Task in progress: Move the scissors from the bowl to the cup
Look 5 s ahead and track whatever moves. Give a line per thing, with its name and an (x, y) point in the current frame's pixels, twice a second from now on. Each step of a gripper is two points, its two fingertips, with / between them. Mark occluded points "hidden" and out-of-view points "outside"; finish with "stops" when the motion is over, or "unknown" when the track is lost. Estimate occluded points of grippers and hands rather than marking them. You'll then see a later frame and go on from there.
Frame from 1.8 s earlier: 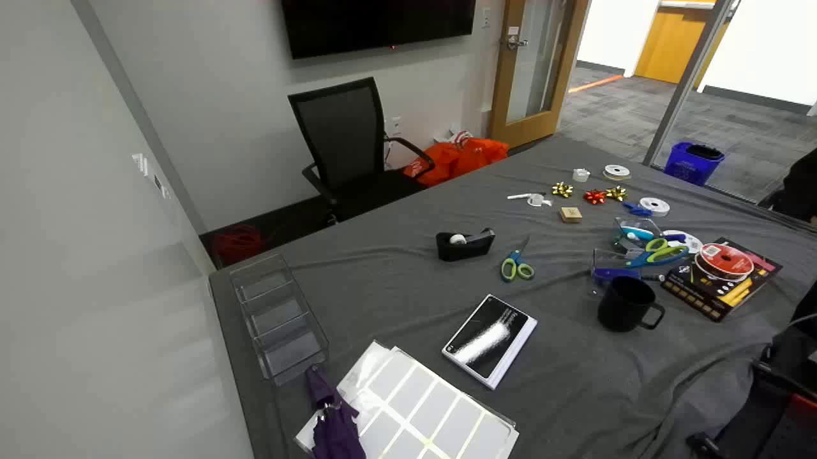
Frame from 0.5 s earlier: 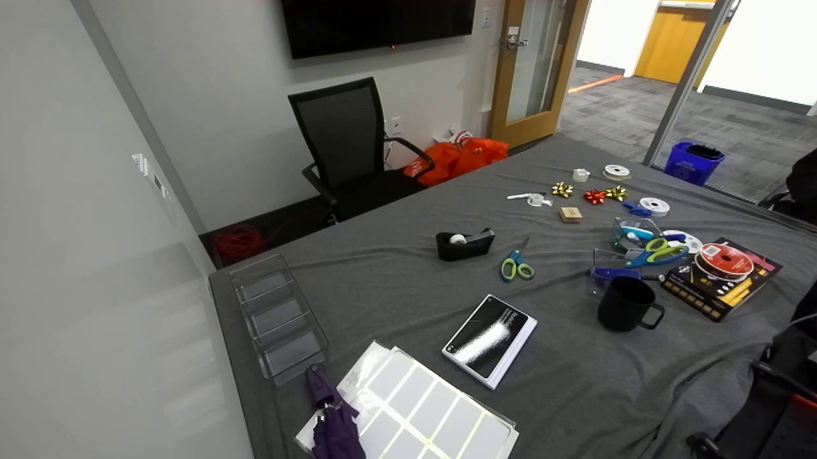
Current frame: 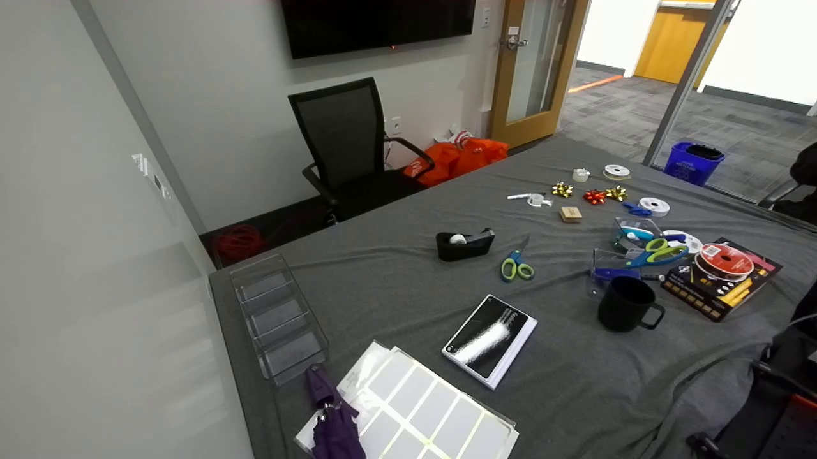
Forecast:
gripper: outside outside outside (746, 163)/(700, 159) (714, 178)/(668, 169) (716, 178)/(670, 170) (713, 184)/(673, 174) (724, 200)/(692, 190) (711, 220)/(683, 209) (691, 242)/(662, 228) (703, 249)/(673, 237)

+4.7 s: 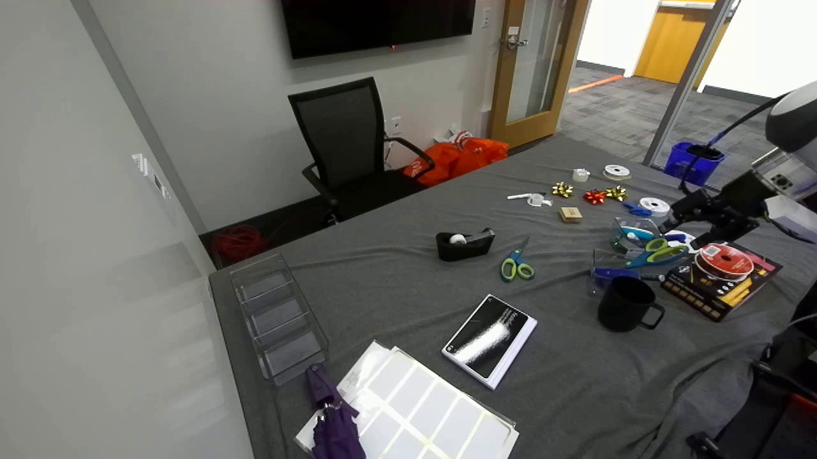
large blue and green scissors: (650, 258) (650, 258) (650, 258) (650, 258) (650, 258) (650, 258) (647, 258) (638, 255) (631, 249) (629, 246) (631, 231)
gripper: (693, 246)/(663, 233) (705, 247)/(677, 235) (707, 239)/(680, 228) (703, 239)/(677, 225) (699, 245)/(676, 229) (687, 252)/(665, 237) (665, 265)/(644, 250) (647, 264)/(635, 255) (634, 254)/(631, 251) (635, 254)/(632, 251) (634, 239)/(632, 236)

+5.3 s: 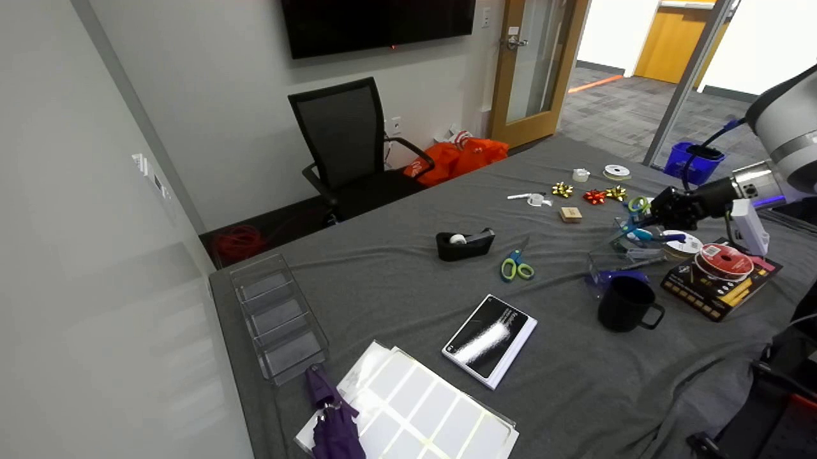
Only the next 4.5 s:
large blue and green scissors: (636, 219) (644, 221) (648, 223) (660, 224) (659, 242) (656, 259) (652, 268) (644, 268) (637, 263) (637, 263)
gripper: (637, 227)/(635, 224) (647, 230)/(644, 227) (651, 234)/(648, 230) (669, 233)/(665, 230) (666, 243)/(662, 240) (664, 264)/(659, 262) (659, 278)/(654, 275) (662, 280)/(649, 273) (673, 279)/(645, 263) (689, 260)/(662, 247)

